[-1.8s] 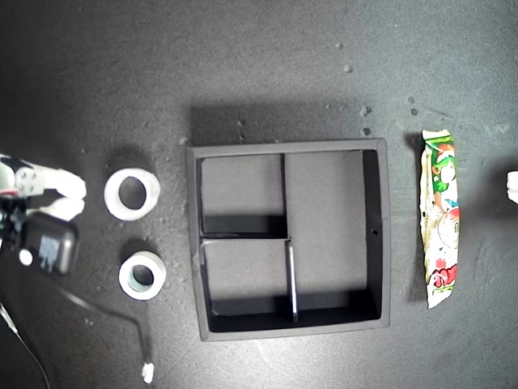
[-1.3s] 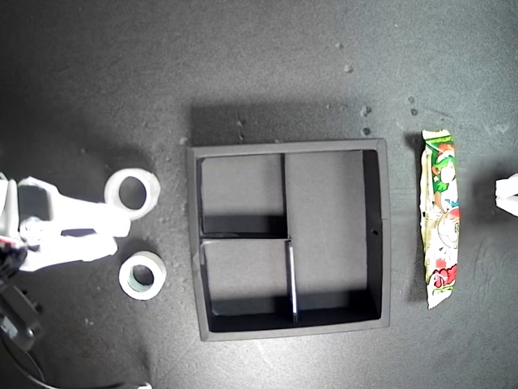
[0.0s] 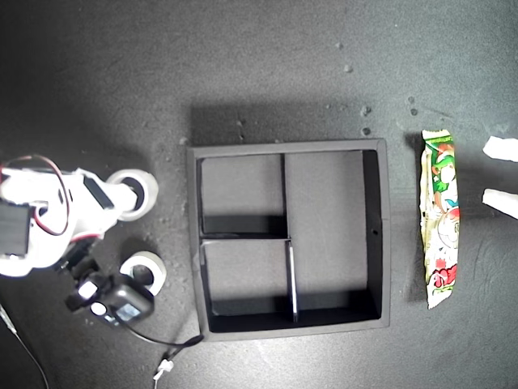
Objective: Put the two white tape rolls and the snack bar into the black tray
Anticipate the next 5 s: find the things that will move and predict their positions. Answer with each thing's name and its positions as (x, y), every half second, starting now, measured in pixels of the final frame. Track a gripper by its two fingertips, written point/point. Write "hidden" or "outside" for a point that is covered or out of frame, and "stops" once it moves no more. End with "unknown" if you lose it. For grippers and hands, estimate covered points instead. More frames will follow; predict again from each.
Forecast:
thin white tape roll: (132, 194) (130, 198) (158, 206) (207, 210) (224, 205) (240, 199) stops
green wrapped snack bar: (439, 217) (439, 217) (439, 217) (439, 217) (439, 217) (439, 217) (445, 218) (431, 220) (387, 215) (355, 200) (352, 199)
robot's left gripper: (115, 215)/(122, 207) (113, 214)/(114, 212) (134, 223)/(136, 221) (203, 234)/(205, 232) (222, 221)/(224, 220) (208, 219)/(225, 204) (130, 256)/(142, 243) (111, 288)/(123, 273) (122, 302)/(134, 288) (128, 308)/(139, 294) (126, 307)/(138, 294)
robot's right gripper: (476, 197)/(477, 169) (479, 161)/(483, 145) (496, 180)/(503, 143) (498, 221)/(484, 211) (493, 244)/(465, 234) (473, 240)/(432, 226) (453, 221)/(451, 220) (444, 232)/(442, 231) (368, 212)/(366, 210) (350, 196)/(348, 194) (358, 201)/(357, 199)

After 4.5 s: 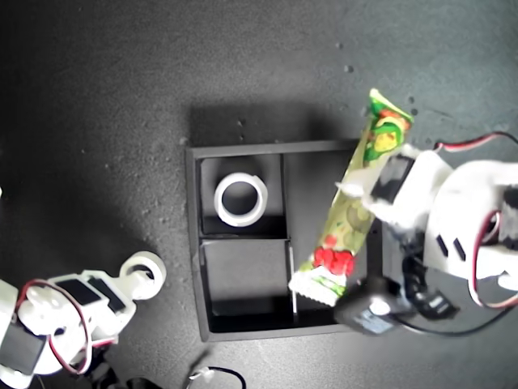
thick white tape roll: (142, 276) (142, 276) (143, 275) (146, 271) (134, 287) (214, 303) (244, 283) (250, 268) stops
green wrapped snack bar: (355, 200) (352, 199) (344, 198) (313, 202) (315, 198) (308, 213) (310, 219) stops
robot's left gripper: (128, 308)/(139, 294) (126, 307)/(138, 294) (128, 299)/(139, 285) (136, 289)/(138, 287) (130, 300)/(132, 298) (203, 320)/(206, 318) (211, 327)/(231, 311) (148, 288)/(149, 287) (74, 219)/(74, 219) (73, 208)/(73, 208) (80, 211)/(80, 210)
robot's right gripper: (350, 196)/(348, 194) (358, 201)/(357, 199) (323, 200)/(321, 200) (305, 200)/(302, 200) (346, 221)/(337, 220) (360, 181)/(360, 180) (359, 182)/(359, 182) (367, 156)/(367, 156) (463, 145)/(463, 145) outside outside

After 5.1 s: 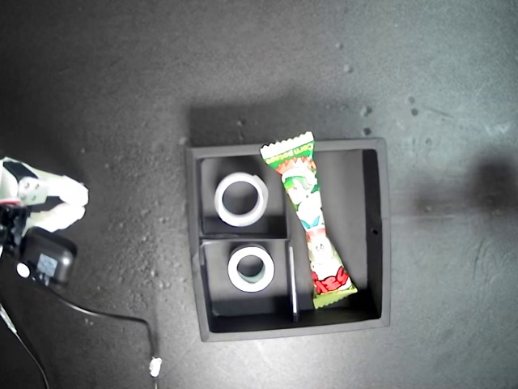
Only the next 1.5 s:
robot's left gripper: (79, 210)/(79, 210) (71, 206)/(71, 206) (69, 207)/(69, 206) (66, 202)/(66, 202)
robot's right gripper: outside (503, 183)/(503, 183) (503, 202)/(503, 200) (515, 193)/(515, 192)

